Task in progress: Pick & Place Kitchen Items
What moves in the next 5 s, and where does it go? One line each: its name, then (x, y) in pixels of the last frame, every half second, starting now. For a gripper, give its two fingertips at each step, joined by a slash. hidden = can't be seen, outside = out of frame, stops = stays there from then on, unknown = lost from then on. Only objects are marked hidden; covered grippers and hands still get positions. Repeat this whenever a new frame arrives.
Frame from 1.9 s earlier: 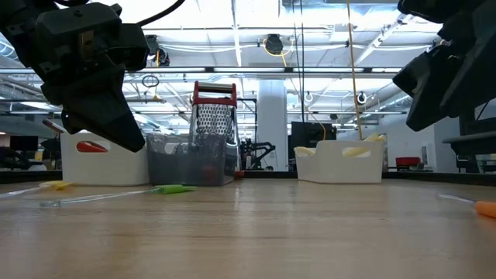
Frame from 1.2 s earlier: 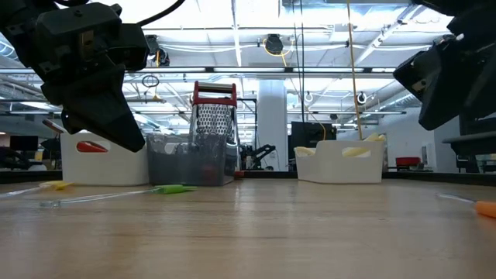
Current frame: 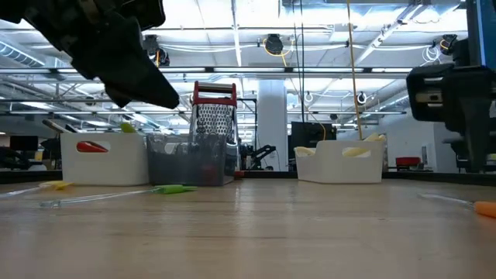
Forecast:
orange spatula with clear handle: (471, 205) (471, 206) (472, 208) (473, 213) (493, 208) hidden hidden (423, 169) (363, 129) (263, 61) (187, 66)
robot's left gripper: (176, 102)/(175, 98) (180, 104)/(179, 100) (180, 104)/(180, 100) (180, 104)/(179, 100) (178, 104)/(177, 100) (181, 103)/(180, 99) (182, 102)/(181, 99) (183, 101)/(182, 97) (184, 99)/(183, 95) (177, 43)/(175, 37) outside
robot's right gripper: outside/(464, 179) outside/(451, 239) outside (459, 277)/(455, 277) outside/(437, 191) outside/(465, 232) outside (486, 234)/(465, 228) (315, 96)/(311, 95) (249, 26)/(248, 25) (176, 55)/(176, 52)

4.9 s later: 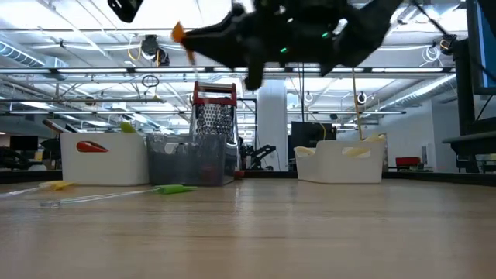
orange spatula with clear handle: (188, 56) (182, 106) (191, 166) (196, 171) stops
translucent gray bin: (191, 160) (191, 160) (200, 153) (198, 159) stops
robot's left gripper: outside outside outside outside (142, 4)/outside (132, 73)/(131, 68) (124, 106)/(124, 95) (73, 134)/(82, 114) (26, 177)/(52, 176) (36, 190)/(65, 189) (41, 185)/(64, 185)
robot's right gripper: (185, 45)/(185, 42) (188, 116)/(189, 114) (190, 138)/(192, 132) (179, 88)/(182, 84) (167, 78)/(165, 78) (172, 89)/(167, 87) (175, 92)/(168, 90) (179, 100)/(172, 97) stops

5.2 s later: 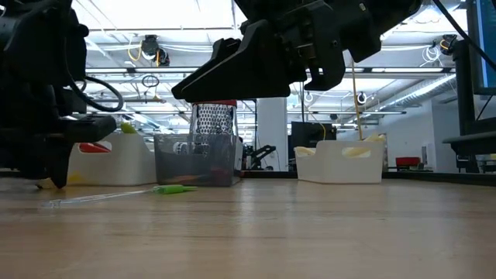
yellow spatula with clear handle: (39, 183) (40, 169) (85, 93) (155, 54) (194, 75) (202, 114) (206, 156) (206, 167) (206, 170) stops
robot's left gripper: (42, 184)/(54, 185) (36, 187)/(38, 187) (123, 96)/(123, 96) (191, 59)/(191, 59) (225, 77)/(225, 77) (219, 109)/(220, 109) (213, 163)/(215, 163) (211, 171)/(219, 173) (218, 130)/(225, 129) (221, 100)/(228, 98) (215, 89)/(222, 85)
robot's right gripper: (181, 103)/(173, 101) (181, 104)/(174, 101) (181, 103)/(174, 102) (181, 95)/(174, 99) (181, 109)/(181, 112) (245, 187)/(248, 179) (247, 188)/(250, 180) (247, 188)/(250, 180) (249, 175)/(250, 168) (309, 110)/(294, 110) outside/(489, 126)

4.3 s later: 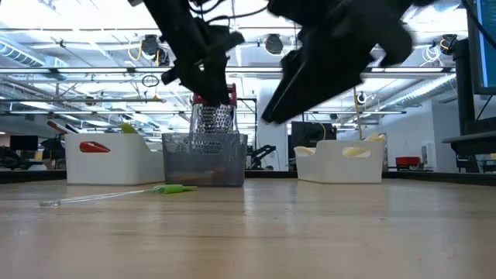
green brush with clear handle: hidden hidden hidden hidden hidden hidden hidden hidden (251, 50) (233, 70) (215, 91)
robot's left gripper: (221, 105)/(228, 103) (217, 93)/(224, 89) (215, 89)/(222, 84) (215, 88)/(223, 83) (215, 88)/(223, 83) (215, 88)/(223, 84) (215, 88)/(222, 84) (184, 84)/(189, 80) (154, 28)/(157, 20) (147, 19)/(149, 9) (146, 20)/(148, 11)
robot's right gripper: (266, 129)/(261, 128) (465, 105)/(404, 114) outside outside outside outside outside (347, 128)/(344, 127) (243, 60)/(244, 60) (222, 75)/(223, 75) (224, 132)/(225, 131)

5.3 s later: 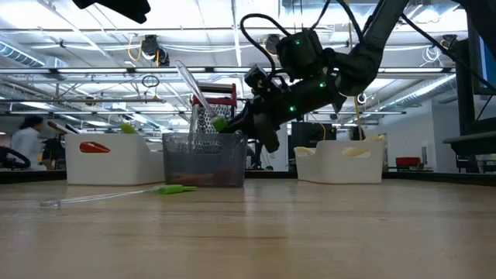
green brush with clear handle: (205, 103) (202, 137) (199, 164) (197, 164) (196, 164) (196, 164) (196, 164) (196, 164) (196, 164) (196, 164) (203, 168)
robot's left gripper: (146, 21)/(148, 12) (149, 24)/(151, 16) (148, 25)/(151, 17) (150, 33)/(155, 26) (159, 69)/(167, 66) (156, 129)/(164, 128) (161, 139)/(169, 136) (164, 145)/(172, 143) (184, 137)/(192, 133) (168, 142)/(176, 140) (176, 152)/(185, 150)
robot's right gripper: (225, 143)/(226, 141) (224, 142)/(226, 135) (222, 140)/(225, 133) (208, 112)/(213, 107) (204, 108)/(209, 99) (208, 104)/(214, 96) (208, 103)/(214, 96) (208, 103)/(214, 96) (208, 104)/(214, 96) (212, 115)/(217, 106) (212, 115)/(217, 106)

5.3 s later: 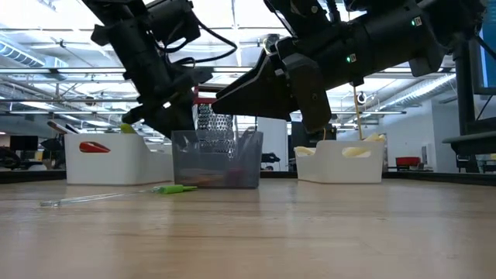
green spatula with clear handle: (121, 195) (121, 195) (121, 195) (121, 195) (121, 194) (122, 189) (122, 185) (102, 193) (91, 188) (91, 134) (154, 91)
robot's left gripper: (188, 145)/(196, 142) (202, 108)/(208, 102) (183, 68)/(187, 59) (165, 132)/(170, 129) (178, 175)/(185, 175) (175, 188)/(190, 189) (164, 195)/(177, 197) (132, 204)/(142, 210) (134, 204)/(137, 206) (161, 136)/(162, 135) (203, 89)/(205, 87)
robot's right gripper: (212, 115)/(217, 106) (212, 116)/(217, 106) (214, 127)/(221, 121) (215, 128)/(221, 122) (215, 128)/(222, 123) (215, 129)/(222, 123) (215, 129)/(222, 123) (215, 129)/(222, 123) (215, 129)/(222, 123) (216, 131)/(223, 126) (229, 151)/(236, 147)

